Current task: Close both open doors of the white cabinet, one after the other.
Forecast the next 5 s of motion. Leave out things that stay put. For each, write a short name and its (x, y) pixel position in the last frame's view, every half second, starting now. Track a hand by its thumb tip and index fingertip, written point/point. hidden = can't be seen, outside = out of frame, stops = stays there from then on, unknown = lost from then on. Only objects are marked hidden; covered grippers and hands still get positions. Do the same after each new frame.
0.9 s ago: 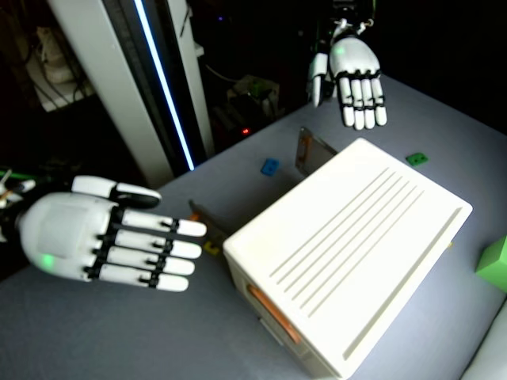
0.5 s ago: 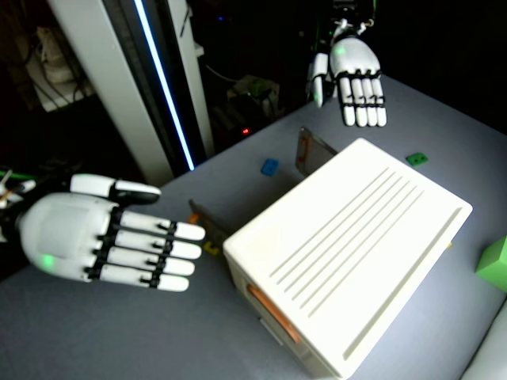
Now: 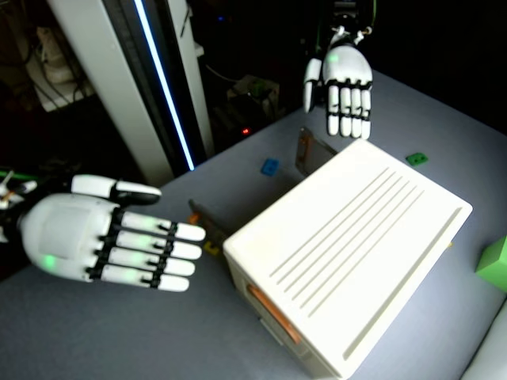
translucent cabinet door with orange handle: (318, 159) (314, 163) (310, 168) (307, 172) hidden hidden hidden hidden hidden hidden hidden
translucent cabinet door with orange handle: (212, 230) (212, 230) (212, 230) (212, 230) (212, 230) (212, 229) (215, 227) (224, 221) (234, 217) (246, 216) (262, 218)
left robot hand: (160, 193)/(204, 234) (161, 196)/(205, 237) (160, 197)/(205, 239) (160, 199)/(204, 240) (160, 197)/(204, 239) (159, 195)/(203, 237) (162, 194)/(208, 231) (173, 191)/(219, 222) (183, 181)/(231, 208) (194, 171)/(244, 195) (207, 162)/(260, 181)
right robot hand: (307, 112)/(333, 134) (297, 115)/(318, 140) (289, 119)/(305, 145) (285, 123)/(296, 149) (284, 126)/(296, 154) (298, 121)/(316, 146) (331, 109)/(367, 125) (340, 97)/(385, 108) (339, 97)/(384, 108) (338, 98)/(381, 109) (336, 100)/(375, 113)

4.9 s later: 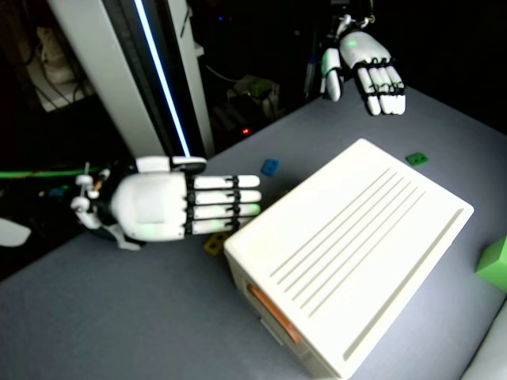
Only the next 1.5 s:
left robot hand: (206, 162)/(259, 181) (211, 161)/(265, 180) (186, 161)/(239, 187) (168, 167)/(214, 184)
right robot hand: (336, 100)/(375, 113) (336, 100)/(375, 114) (338, 97)/(384, 107) (347, 90)/(407, 87)

